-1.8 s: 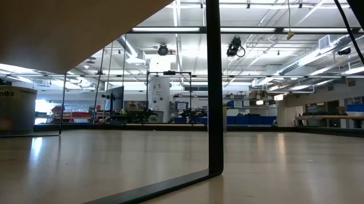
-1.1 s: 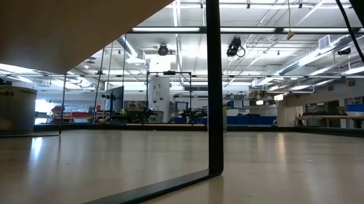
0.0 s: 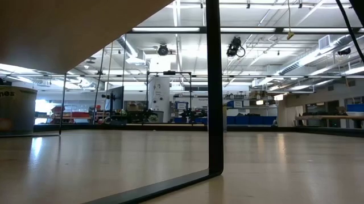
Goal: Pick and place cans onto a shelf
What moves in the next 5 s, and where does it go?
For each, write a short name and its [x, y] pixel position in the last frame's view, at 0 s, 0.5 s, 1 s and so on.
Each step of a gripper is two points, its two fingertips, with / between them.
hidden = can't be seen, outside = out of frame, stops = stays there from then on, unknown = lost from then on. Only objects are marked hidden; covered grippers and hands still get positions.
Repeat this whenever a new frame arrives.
robot's left gripper: outside outside [13, 13]/outside [6, 16]/outside outside outside outside outside outside outside outside

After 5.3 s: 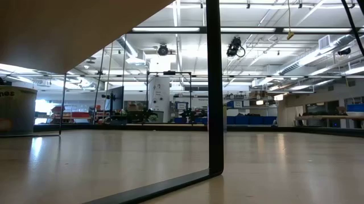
robot's left gripper: outside outside outside outside outside outside outside outside [41, 35]/[30, 32] [26, 30]/[16, 26] [11, 25]/outside

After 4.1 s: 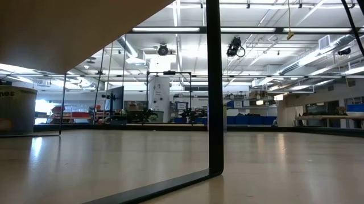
robot's left gripper: [36, 33]/[27, 30] [23, 28]/[12, 24] [10, 25]/outside [11, 24]/outside outside outside outside outside outside outside outside
robot's right gripper: outside outside outside outside outside outside/[263, 11] [339, 62]/[359, 69] outside outside outside [297, 119]/[304, 119]

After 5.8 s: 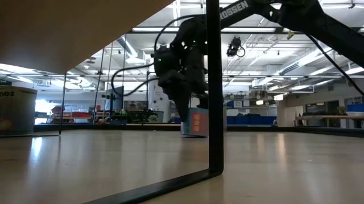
blue and pink corn can: [195, 122] [182, 124] [180, 124] [180, 124] [171, 124] [160, 124] [151, 124] [151, 124] [151, 124] [151, 119] [129, 46]
robot's left gripper: outside outside outside outside [98, 10]/outside [116, 60]/[119, 51] [146, 97]/[142, 88] [152, 114]/[148, 114] [156, 123]/[153, 125] [155, 126]/[153, 128] [140, 47]/[131, 36]
robot's right gripper: [183, 120]/[204, 128] [159, 110]/[182, 122] [193, 65]/[200, 71] [200, 112]/[199, 110] [170, 102]/[176, 105] [200, 32]/[210, 46] [242, 21]/[253, 33] [246, 18]/[258, 31] [246, 18]/[258, 31] [244, 16]/[256, 30] [242, 13]/[253, 29]

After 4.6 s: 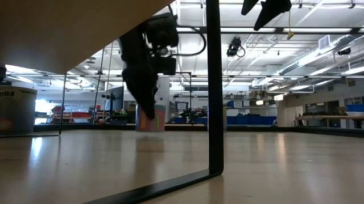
blue and pink corn can: [151, 118] [124, 28] hidden hidden hidden hidden hidden hidden hidden hidden hidden
robot's left gripper: [154, 121]/[154, 122] [130, 33]/[119, 18] [79, 16]/outside [76, 26]/[32, 9] [83, 34]/[30, 15] [84, 29]/[31, 9] [86, 20]/outside outside outside outside outside
robot's right gripper: [244, 16]/[256, 30] [242, 13]/[253, 28] [242, 11]/[251, 28] [237, 17]/[247, 33] [235, 18]/[245, 37] [236, 17]/[246, 37] [225, 10]/[236, 33] [211, 19]/[227, 33] [208, 70]/[227, 76] [210, 92]/[218, 94] [211, 104]/[214, 103]

